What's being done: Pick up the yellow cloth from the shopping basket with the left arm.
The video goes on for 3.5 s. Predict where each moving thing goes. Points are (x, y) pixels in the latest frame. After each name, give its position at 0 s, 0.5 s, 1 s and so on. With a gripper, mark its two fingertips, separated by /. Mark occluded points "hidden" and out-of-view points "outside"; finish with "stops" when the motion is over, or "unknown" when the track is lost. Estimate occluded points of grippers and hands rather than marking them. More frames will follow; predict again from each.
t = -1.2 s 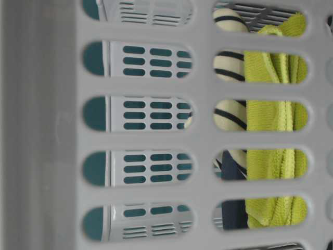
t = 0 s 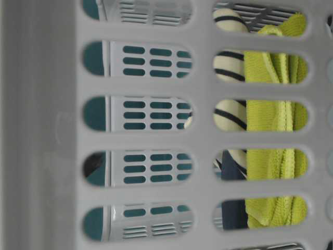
yellow cloth: (276, 123) (276, 123) (275, 123) (244, 121) (87, 120) hidden hidden (108, 148)
black and white robot gripper: (106, 147)/(73, 117) (198, 123)/(172, 102) (271, 106)/(255, 93) (242, 113)/(241, 105) (78, 119)/(75, 110) outside outside (78, 143)/(76, 135)

